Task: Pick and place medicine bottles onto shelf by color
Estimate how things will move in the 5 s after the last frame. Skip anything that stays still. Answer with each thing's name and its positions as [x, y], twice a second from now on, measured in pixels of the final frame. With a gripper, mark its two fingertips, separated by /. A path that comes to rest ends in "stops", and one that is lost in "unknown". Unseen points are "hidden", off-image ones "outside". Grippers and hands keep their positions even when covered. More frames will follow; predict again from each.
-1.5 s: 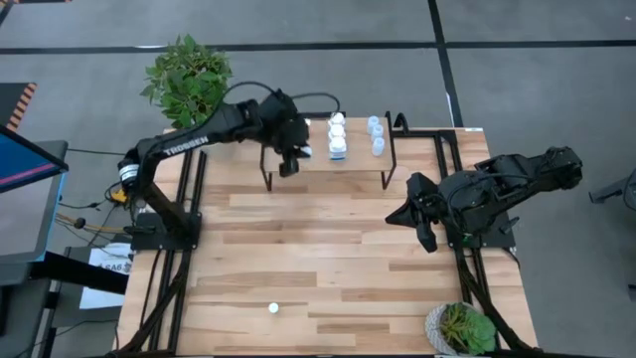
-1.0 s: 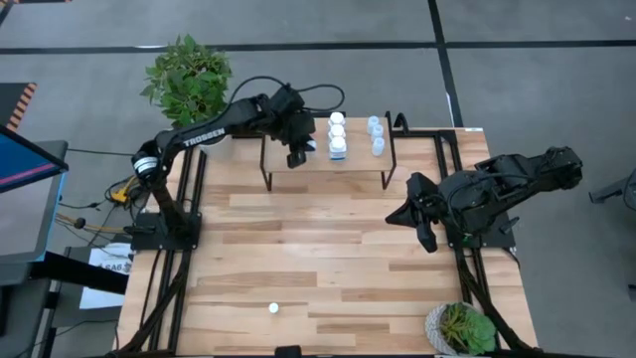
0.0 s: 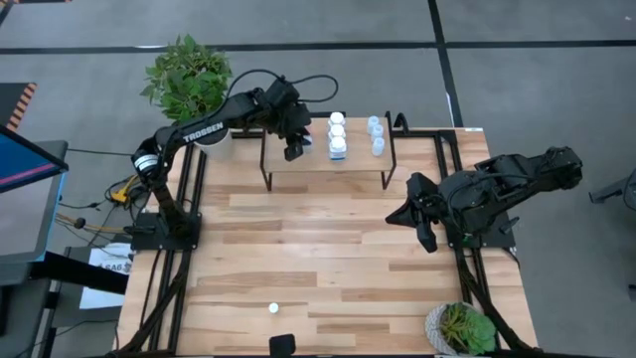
robot's left gripper: [308, 135]/[309, 143] [310, 128]/[312, 138] [312, 153]/[313, 162] [299, 204]/[297, 215] [276, 249]/[272, 260] [255, 278]/[251, 291] [258, 286]/[253, 298] [273, 292]/[263, 309] [284, 301]/[275, 317] [281, 303]/[273, 316] [280, 308]/[276, 315]

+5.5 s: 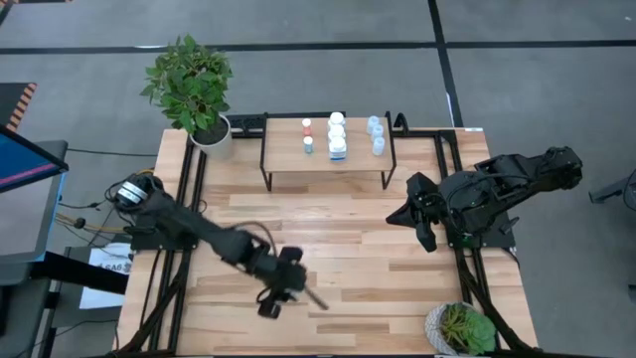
robot's left gripper: [299, 292]/[297, 299] [325, 204]/[324, 210] [317, 163]/[318, 168] [313, 157]/[315, 162] [311, 154]/[313, 159] [311, 154]/[313, 159] [311, 152]/[314, 160] [311, 145]/[315, 153] [276, 153]/[281, 162] [238, 167]/[243, 178] [232, 172]/[236, 181]
robot's right gripper: [387, 222]/[387, 221] [388, 225]/[388, 223] [393, 237]/[393, 235] [393, 237]/[393, 235] [393, 236]/[393, 235] [393, 236]/[393, 235] [393, 236]/[393, 235] [392, 236]/[392, 235] [410, 265]/[410, 264] [413, 262]/[412, 260] [413, 248]/[412, 246]

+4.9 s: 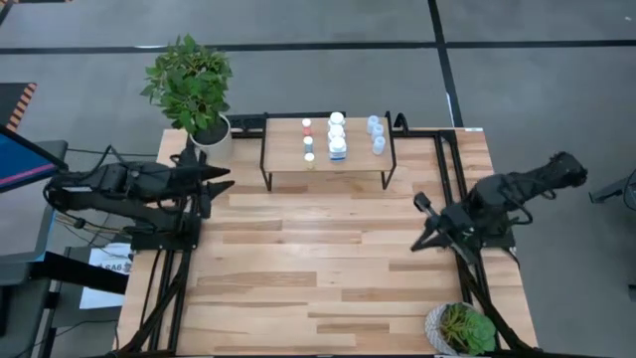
robot's left gripper: [232, 171]/[236, 181] [234, 177]/[237, 186] [241, 187]/[244, 195] [245, 193]/[247, 202] stops
robot's right gripper: [412, 251]/[411, 250] [415, 242]/[414, 240] [408, 240]/[407, 239] stops

